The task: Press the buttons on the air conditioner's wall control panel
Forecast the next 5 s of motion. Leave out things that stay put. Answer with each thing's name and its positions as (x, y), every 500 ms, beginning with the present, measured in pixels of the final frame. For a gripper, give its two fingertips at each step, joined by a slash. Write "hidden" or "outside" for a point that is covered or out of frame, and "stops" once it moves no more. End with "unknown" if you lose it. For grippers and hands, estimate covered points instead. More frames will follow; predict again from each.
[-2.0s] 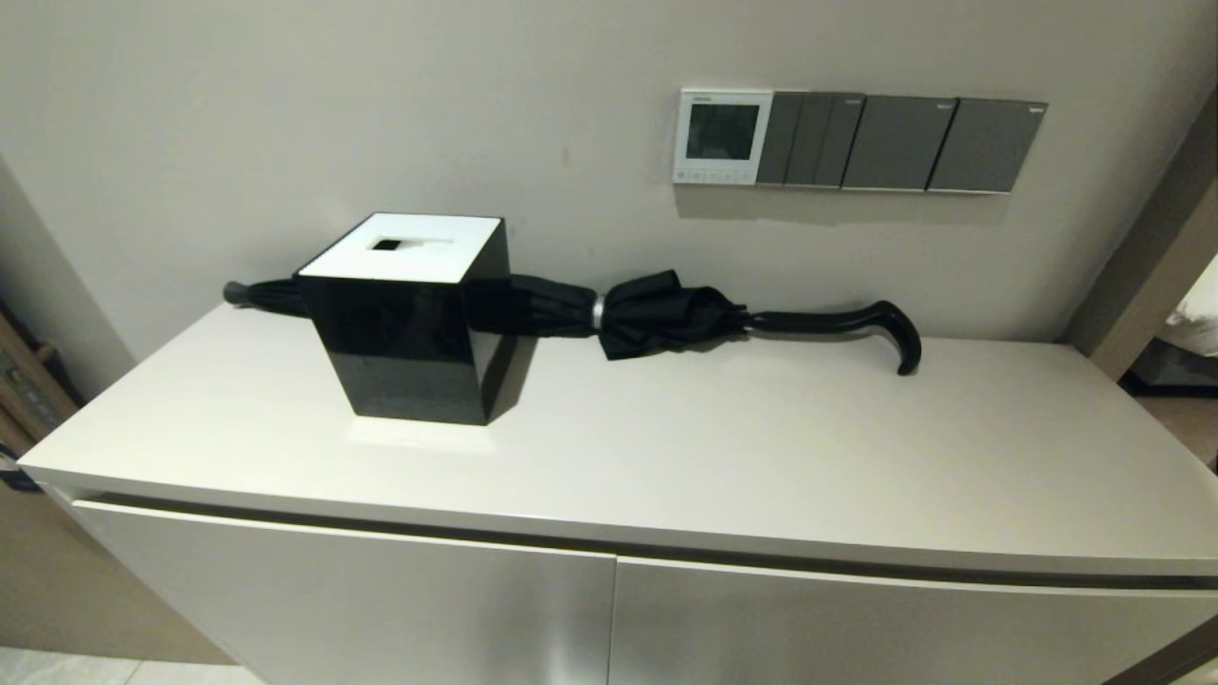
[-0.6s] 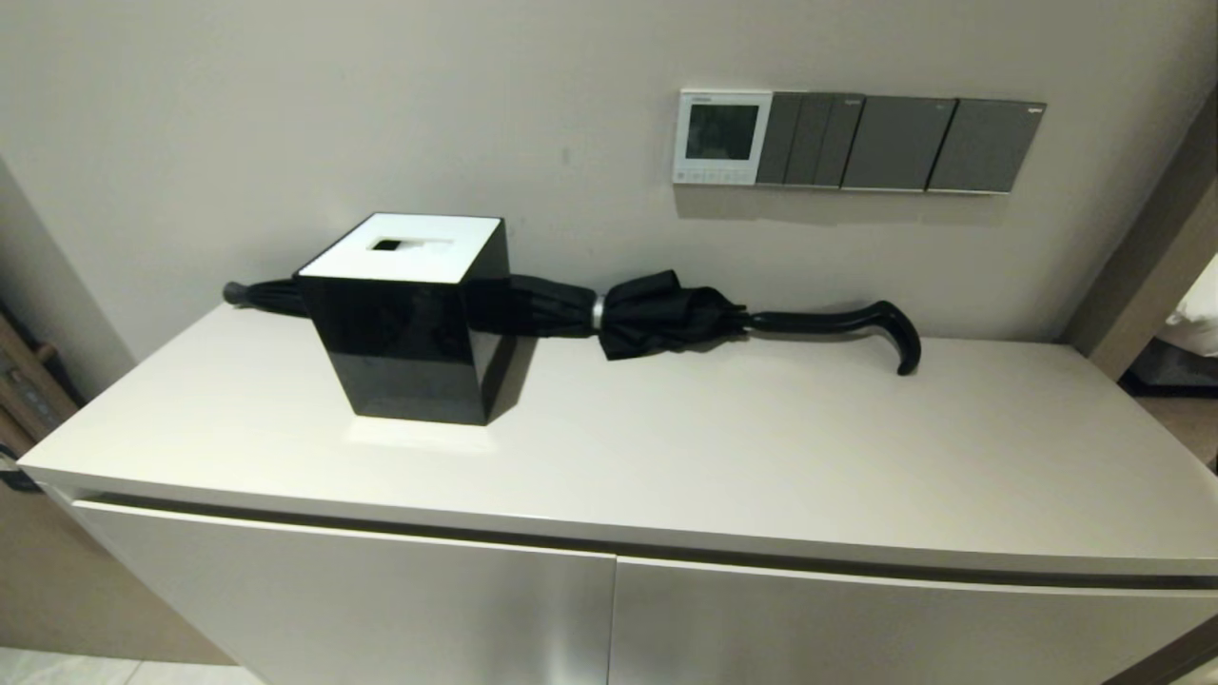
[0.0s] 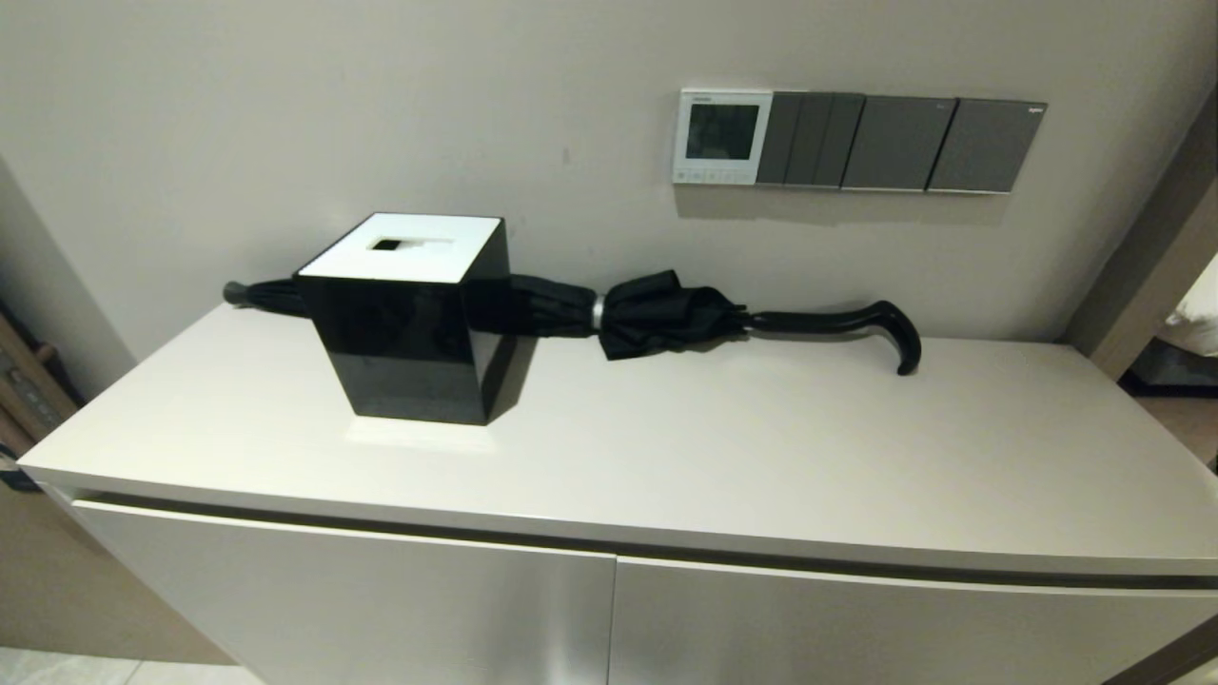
robot's right gripper: outside (1146, 144)/(1150, 144) (942, 85)/(947, 85) (819, 123)/(822, 123) (772, 161)/(775, 161) (762, 160)/(765, 160) (750, 161)/(753, 161) stops

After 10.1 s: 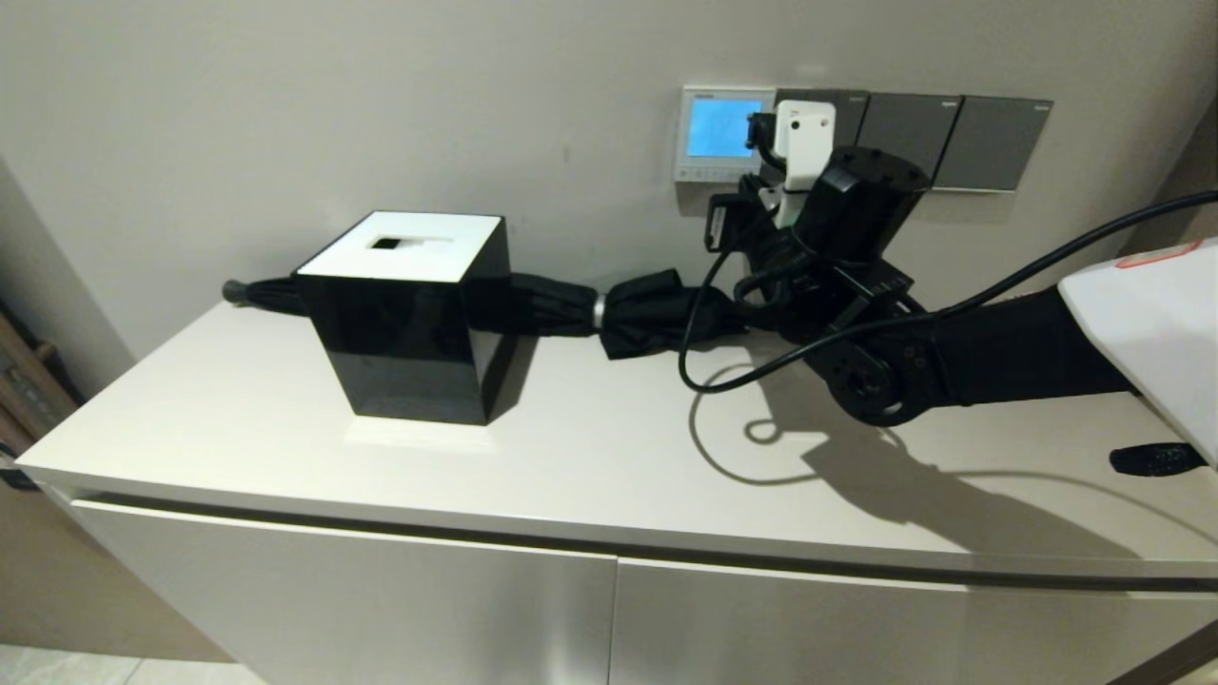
robot's right gripper: (746, 174)/(749, 173) (745, 171)/(748, 171) (744, 170)/(747, 170) (740, 179)/(744, 179) (734, 175)/(737, 175) (721, 174)/(725, 173) (709, 170)/(713, 170) stops

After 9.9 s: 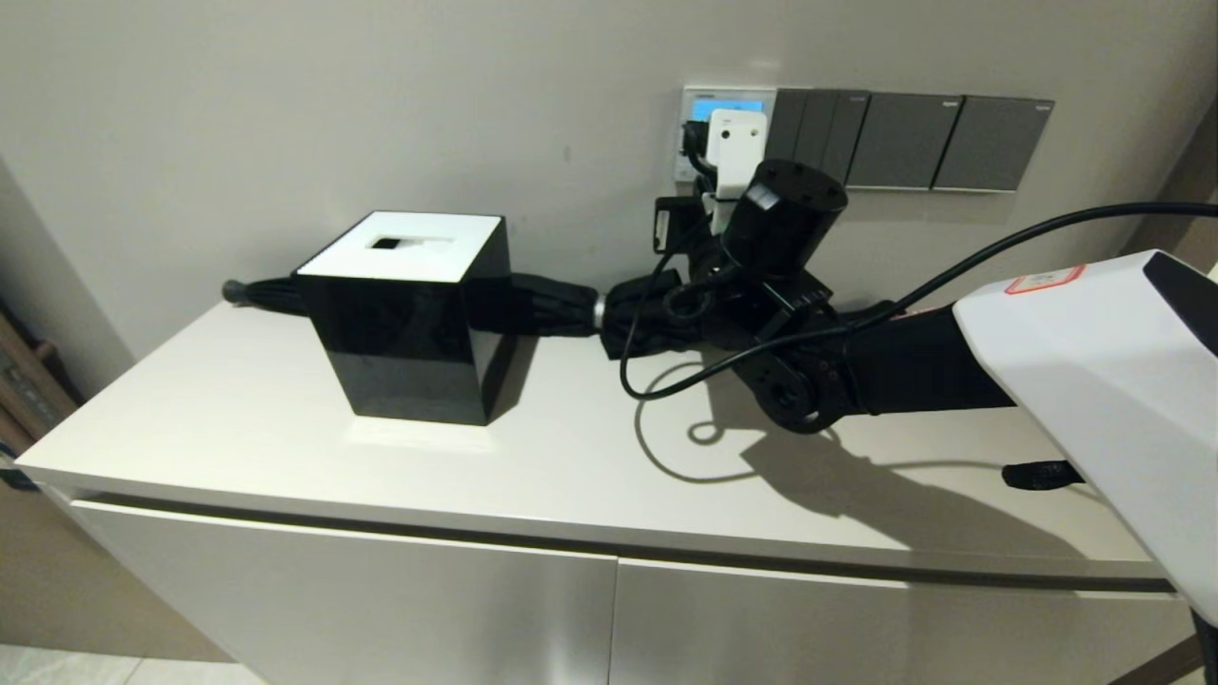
robot's right gripper: (702, 174)/(705, 174) (700, 174)/(703, 174) (703, 172)/(706, 172) (702, 173)/(706, 173) (701, 172)/(704, 172) (702, 171)/(706, 171) (703, 172)/(706, 172) (716, 159)/(719, 159) (792, 135)/(796, 134) (987, 152)/(991, 152) outside

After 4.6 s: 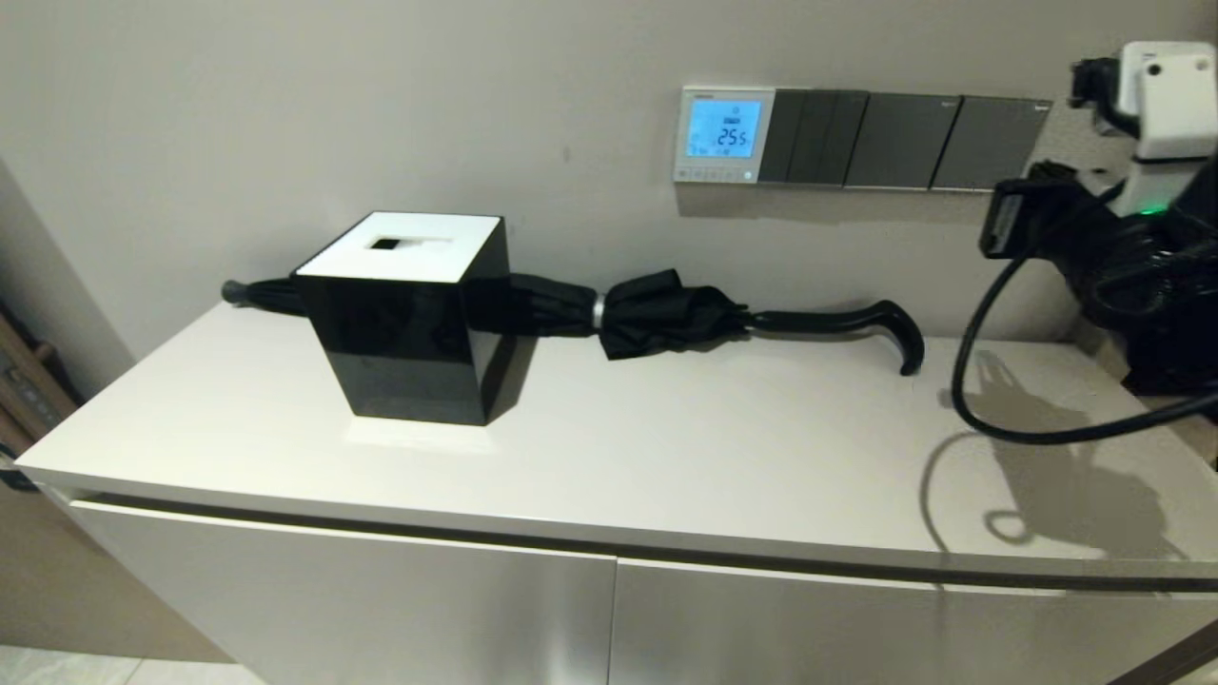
robot's right gripper: (1037, 159)/(1042, 159) outside outside outside outside outside outside outside stops

